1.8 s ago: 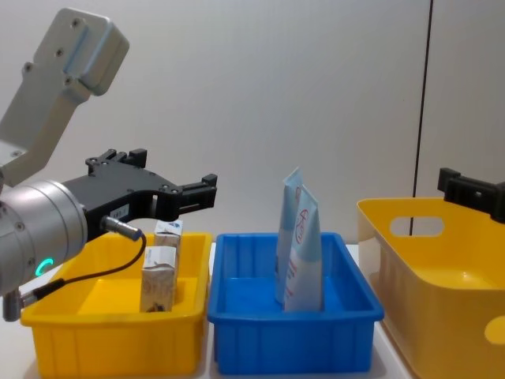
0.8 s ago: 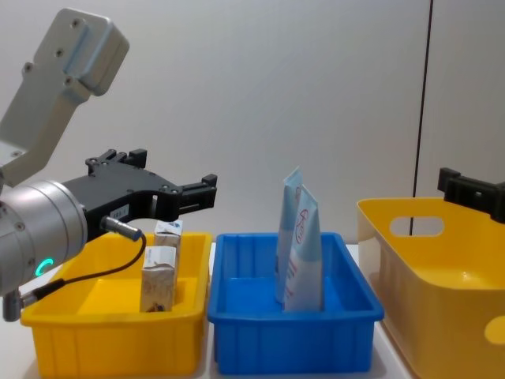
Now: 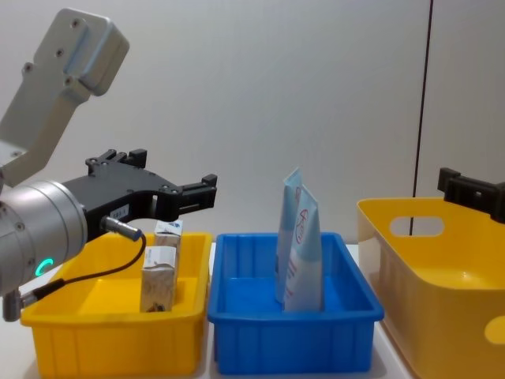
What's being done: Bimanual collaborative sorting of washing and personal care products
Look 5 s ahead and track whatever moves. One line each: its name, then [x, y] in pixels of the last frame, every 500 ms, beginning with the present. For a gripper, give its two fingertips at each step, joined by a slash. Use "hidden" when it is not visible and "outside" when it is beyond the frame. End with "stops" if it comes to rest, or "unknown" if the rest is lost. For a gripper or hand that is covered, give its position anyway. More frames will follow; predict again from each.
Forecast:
white floral tissue pack: [159, 283] [159, 283] [159, 283] [159, 283] [159, 283] [159, 283] [159, 283] [153, 282] [149, 282] [148, 279] [139, 269]
left gripper: [140, 158]/[211, 185] [139, 177]/[208, 202] [133, 210]/[201, 233] [128, 232]/[197, 255] [126, 247]/[193, 269] [123, 259]/[189, 277] [120, 262]/[185, 277] [127, 264]/[182, 275] [139, 266]/[173, 274] [141, 262]/[165, 268] [132, 248]/[156, 254]

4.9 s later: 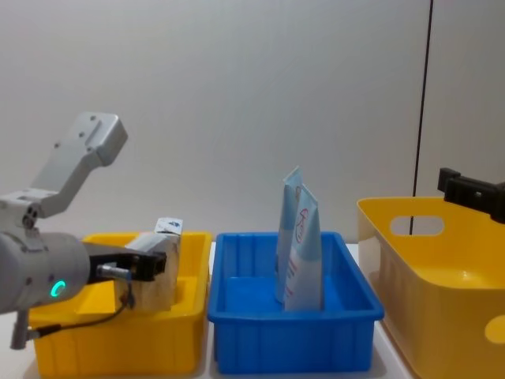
white floral tissue pack: [146, 274] [139, 236] [156, 198] [194, 174] [232, 171] [268, 178] [298, 197] [322, 212] [343, 223] [348, 226] [351, 228]
left gripper: [137, 256]/[161, 262] [135, 211]/[158, 217] [153, 169]/[175, 175] [193, 144]/[212, 151] [232, 137]/[250, 145] [271, 139]/[286, 150] [303, 153]/[317, 166] [329, 164]/[341, 179] [351, 173]/[363, 189] [356, 174]/[367, 191] [359, 175]/[370, 192]

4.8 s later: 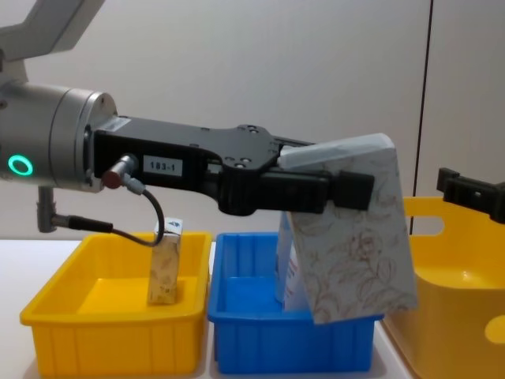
right gripper: [443, 179]/[503, 163] [431, 178]/[498, 164] [429, 175]/[484, 154] [462, 169]/[494, 144] [495, 162]/[503, 133] [503, 205]/[503, 169] [499, 210]/[479, 151] [448, 225]/[443, 164] [409, 242]/[410, 181] [389, 257]/[393, 194] [374, 272]/[380, 206]

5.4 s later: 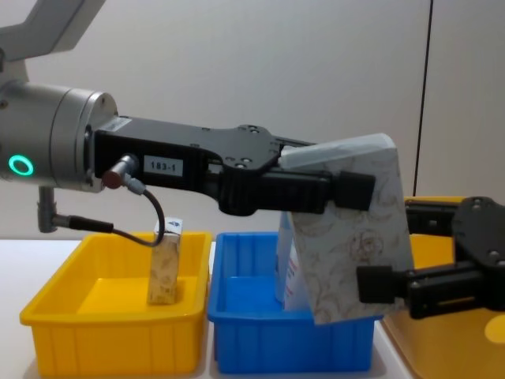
white floral tissue pack: [351, 228] [351, 229] [351, 229] [351, 228] [350, 220] [359, 212] [393, 205] [451, 181] [494, 155] [503, 142] [499, 151]
left gripper: [359, 175]/[371, 192] [359, 175]/[371, 192] [359, 175]/[371, 192] [359, 173]/[372, 195] [357, 165]/[375, 202] [354, 160]/[375, 207] stops
right gripper: [361, 284]/[369, 216] [356, 279]/[363, 226] [350, 274]/[357, 237] [345, 268]/[352, 242] [344, 259]/[351, 235] [353, 251]/[360, 228] [390, 244]/[395, 221] [444, 216]/[450, 198] [486, 187]/[494, 172] [503, 166]/[503, 155] [497, 173]/[502, 164]

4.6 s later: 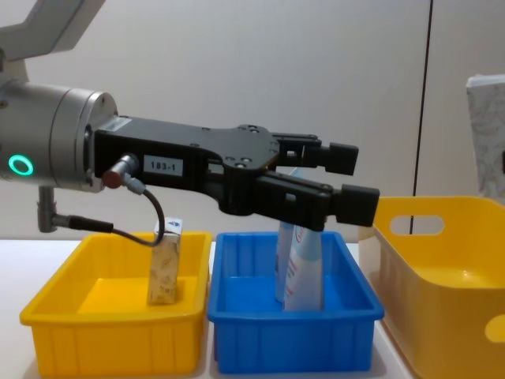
white floral tissue pack: [503, 141] [497, 154] [490, 168] [482, 182] hidden [453, 302] stops
left gripper: [354, 160]/[375, 207] [354, 160]/[375, 207] [354, 160]/[375, 207] [354, 160]/[375, 207] [354, 160]/[375, 207] [348, 148]/[373, 189] [321, 122]/[358, 154] [286, 127]/[331, 151] [260, 145]/[308, 167] [244, 162]/[293, 184] [237, 168]/[286, 189]
right gripper: [503, 163]/[503, 152] [495, 176]/[502, 167] [485, 189]/[499, 182] [475, 202]/[496, 197] [459, 208]/[503, 198] [454, 211]/[503, 199] stops

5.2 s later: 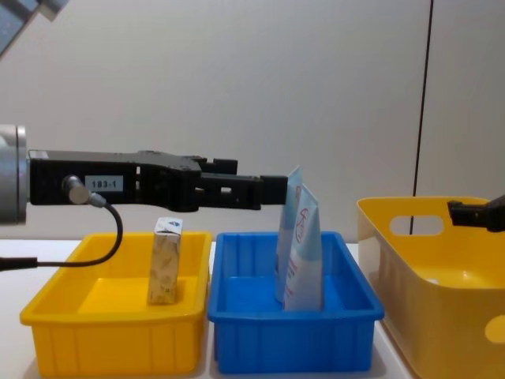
right gripper: [452, 210]/[503, 198] [420, 186]/[479, 169] [380, 158]/[439, 144] [346, 166]/[404, 153] [317, 185]/[375, 169] [300, 202]/[357, 184] [289, 217]/[346, 196] [282, 226]/[339, 204] [280, 226]/[337, 205] [279, 226]/[334, 206] [280, 225]/[332, 206]

